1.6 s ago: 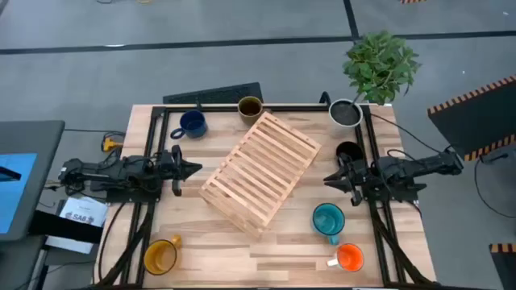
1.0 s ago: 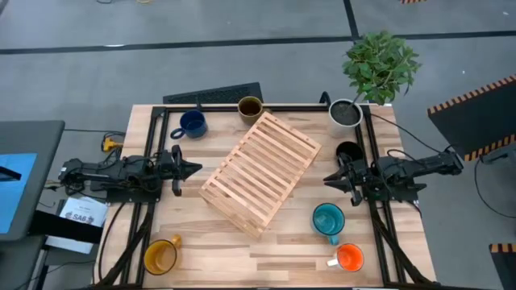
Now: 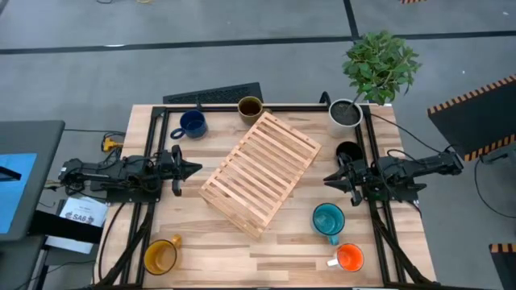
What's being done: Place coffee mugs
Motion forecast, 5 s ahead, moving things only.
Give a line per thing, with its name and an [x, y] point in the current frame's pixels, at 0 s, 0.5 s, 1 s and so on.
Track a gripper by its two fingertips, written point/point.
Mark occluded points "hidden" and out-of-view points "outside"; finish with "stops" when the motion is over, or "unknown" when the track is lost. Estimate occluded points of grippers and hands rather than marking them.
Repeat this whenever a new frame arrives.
dark blue mug: [191, 125] [191, 125] [191, 125] [191, 125] [191, 125] [191, 125] [191, 125] [191, 124] [191, 118] [204, 152] [215, 179]
robot's left gripper: [203, 167]/[203, 167] [203, 167]/[203, 167] [203, 167]/[203, 167] [193, 134]/[194, 135] [199, 123]/[206, 124] [197, 122]/[203, 125] [196, 128]/[202, 132] [196, 133]/[197, 134] [199, 123]/[199, 123] [213, 176]/[213, 176] [220, 197]/[220, 198]

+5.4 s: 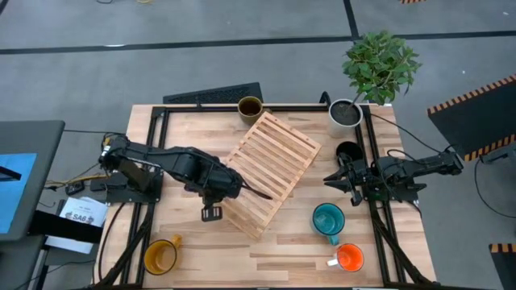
robot's left gripper: [219, 195]/[219, 196] [221, 191]/[221, 199] [223, 154]/[224, 163] [222, 114]/[227, 123] [226, 97]/[232, 101] [224, 102]/[230, 104] [226, 93]/[232, 95] [226, 90]/[232, 91] [225, 89]/[231, 90] [227, 98]/[233, 99] [225, 95]/[231, 96]

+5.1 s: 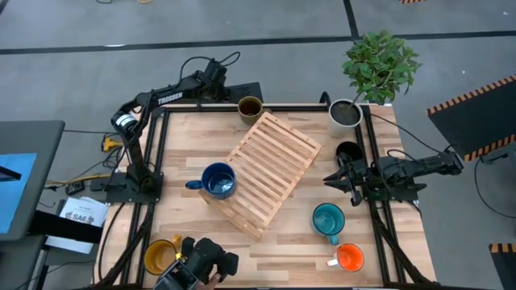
robot's left gripper: [225, 95]/[231, 96] [225, 95]/[231, 96] [225, 94]/[231, 95] [225, 94]/[231, 95] [228, 94]/[233, 94] [236, 93]/[242, 94] [243, 96]/[249, 98] [242, 109]/[247, 111] [245, 112]/[248, 113] [241, 99]/[241, 99] [236, 71]/[236, 72]

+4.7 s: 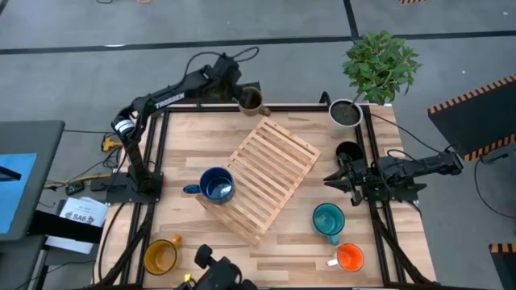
olive brown mug: [252, 102] [248, 123] [243, 143] [241, 156] stops
robot's left gripper: [241, 91]/[242, 91] [231, 77]/[232, 77] [233, 126]/[233, 126] [246, 139]/[246, 139] [246, 141]/[246, 142] [244, 141]/[244, 142] [244, 138]/[244, 143] [240, 123]/[240, 132] [238, 115]/[240, 124] [210, 111]/[212, 120] [203, 108]/[205, 116]
robot's right gripper: [325, 183]/[324, 180] [325, 183]/[324, 180] [325, 183]/[324, 180] [325, 183]/[324, 180] [325, 183]/[324, 180] [325, 183]/[324, 180] [325, 183]/[324, 180] [325, 183]/[324, 180] [325, 183]/[324, 180] [325, 183]/[324, 180] [346, 150]/[344, 148]

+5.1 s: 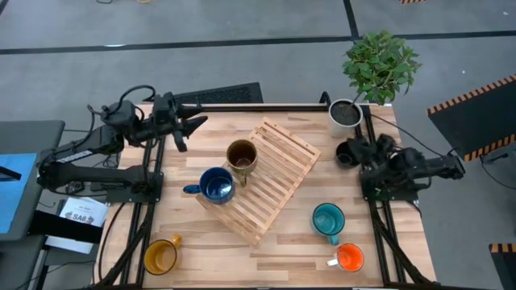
black mug: [349, 155] [349, 155] [349, 155] [349, 155] [349, 155] [349, 155] [349, 155] [349, 155] [349, 153] [327, 149] [300, 145]
robot's right gripper: [352, 140]/[350, 137] [346, 122]/[345, 120] [331, 130]/[332, 128] [344, 156]/[352, 155] [342, 167]/[354, 162] [344, 172]/[354, 164] [340, 168]/[348, 159] [346, 166]/[347, 165] [348, 162]/[349, 161] [325, 161]/[325, 160] [288, 153]/[288, 152]

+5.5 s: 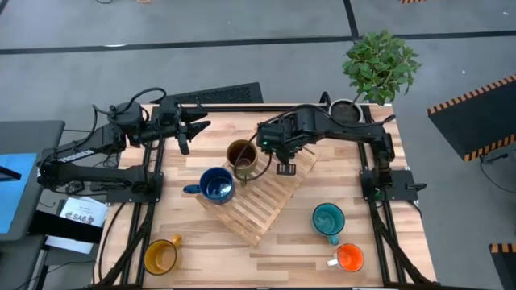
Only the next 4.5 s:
teal mug: [328, 222] [328, 222] [328, 222] [328, 222] [328, 222] [328, 222] [328, 222] [328, 222] [328, 222] [339, 215]
robot's right gripper: [279, 151]/[280, 149] [275, 152]/[275, 146] [275, 153]/[276, 141] [288, 140]/[292, 126] [312, 144]/[318, 133] [318, 152]/[324, 145] [340, 203]/[349, 195] [333, 214]/[343, 207] [337, 214]/[341, 211] [349, 205]/[349, 204]

